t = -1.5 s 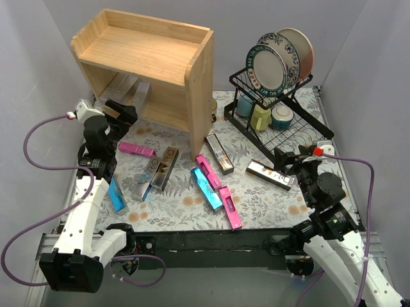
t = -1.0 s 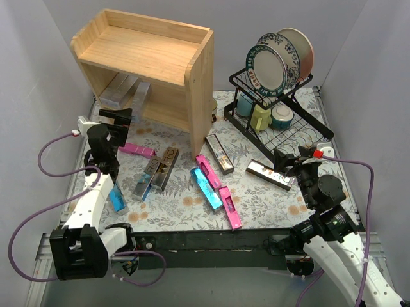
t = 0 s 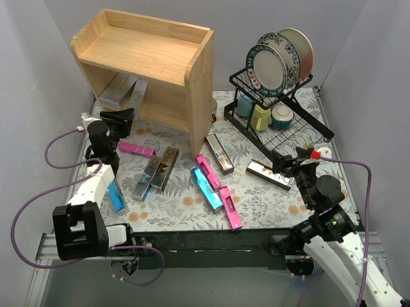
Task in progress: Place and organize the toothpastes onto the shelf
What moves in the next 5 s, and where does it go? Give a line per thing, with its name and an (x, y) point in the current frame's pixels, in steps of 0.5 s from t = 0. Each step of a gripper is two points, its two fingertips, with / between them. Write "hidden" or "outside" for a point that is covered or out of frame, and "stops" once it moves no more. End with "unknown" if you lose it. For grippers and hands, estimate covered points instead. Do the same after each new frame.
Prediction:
robot's left gripper: (131, 117)/(131, 109) (122, 113)/(122, 103) (121, 121)/(121, 102) (118, 112)/(119, 96) (120, 110)/(121, 94) (118, 110)/(121, 93) (127, 103)/(144, 95) (139, 102)/(158, 99) (142, 105)/(157, 98) (141, 105)/(154, 95) (140, 101)/(152, 90)

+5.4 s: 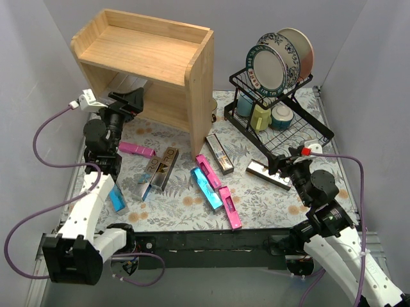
robot's left gripper: (127, 97)/(141, 88) (110, 119)/(127, 106) (114, 125)/(123, 104) (116, 118)/(124, 97) (117, 118)/(125, 97) (114, 121)/(122, 100) (111, 126)/(120, 105) (103, 123)/(113, 101) (99, 128)/(109, 106) (102, 125)/(112, 104) (103, 124)/(113, 103)

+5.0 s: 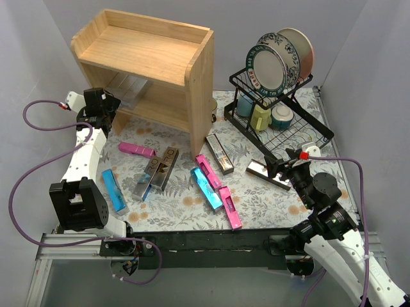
robot's left gripper: (103, 124)/(113, 103) (103, 124)/(113, 102) (85, 126)/(94, 102) (91, 127)/(100, 105) (92, 124)/(101, 102) (94, 123)/(103, 102) (94, 121)/(103, 100) (93, 124)/(103, 102) (124, 149)/(142, 135) (149, 174)/(170, 165) (151, 179)/(174, 173)
robot's right gripper: (265, 155)/(285, 148) (265, 155)/(285, 148) (265, 155)/(285, 148) (265, 155)/(285, 148) (265, 155)/(285, 148) (265, 155)/(285, 148) (265, 155)/(285, 148) (264, 156)/(284, 149) (256, 158)/(275, 150) (253, 163)/(270, 155) (252, 164)/(269, 156)

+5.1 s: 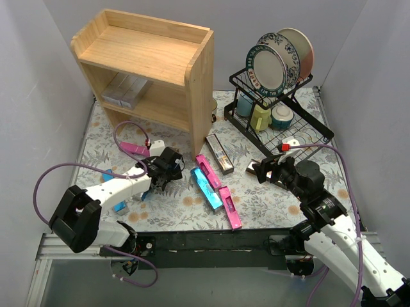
black and gold toothpaste box: (165, 168) (164, 169) (163, 170) (163, 170) hidden hidden (156, 123) (167, 114) (177, 111) (184, 113) (185, 114)
robot's left gripper: (152, 179)/(174, 174) (157, 184)/(179, 178) (153, 189)/(173, 181) (161, 188)/(174, 184) (165, 188)/(176, 184) (158, 170)/(169, 166) (149, 147)/(162, 143) (164, 127)/(178, 126) (167, 122)/(179, 123) (176, 122)/(188, 124) (174, 119)/(189, 122)

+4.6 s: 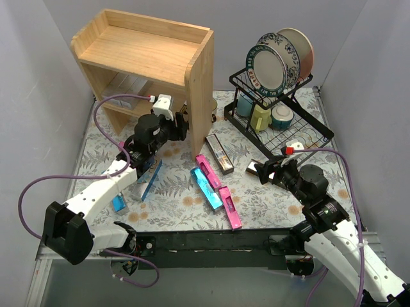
robot's left gripper: (176, 120)/(189, 123) (173, 118)/(188, 121) (164, 121)/(178, 120) (161, 129)/(176, 129) (167, 128)/(182, 130) (169, 125)/(184, 128) (148, 137)/(169, 133) (131, 155)/(154, 149) (129, 155)/(153, 150) (130, 155)/(154, 150) (132, 155)/(156, 152)
robot's right gripper: (254, 164)/(271, 156) (254, 164)/(271, 156) (254, 164)/(271, 157) (254, 164)/(271, 157) (254, 164)/(271, 157) (254, 164)/(271, 157) (252, 165)/(268, 158) (233, 163)/(247, 157) (219, 169)/(232, 163) (219, 171)/(232, 165) (216, 165)/(228, 160)

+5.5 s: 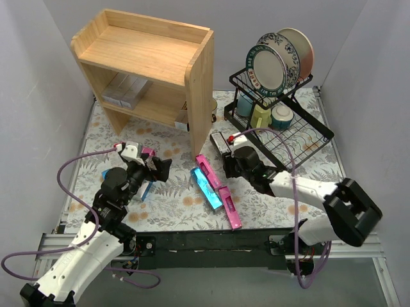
black and gold toothpaste box: (224, 152) (223, 157) (217, 167) (215, 174) (216, 177) (216, 172) (215, 159) (220, 157) (223, 157) (226, 157) (231, 158)
robot's left gripper: (149, 154)/(172, 159) (178, 155)/(195, 175) (192, 150)/(202, 174) (199, 155)/(204, 175) (200, 167)/(202, 176) (203, 179)/(208, 187) (210, 181)/(215, 184) (218, 179)/(223, 182) (223, 179)/(227, 181) (226, 181)/(230, 184) (225, 178)/(233, 185)
robot's right gripper: (223, 166)/(234, 162) (230, 173)/(240, 168) (227, 185)/(234, 179) (225, 189)/(231, 182) (223, 187)/(230, 178) (230, 166)/(245, 152) (225, 163)/(238, 149) (229, 157)/(231, 146) (226, 152)/(227, 143) (225, 151)/(225, 142) (225, 151)/(224, 147)

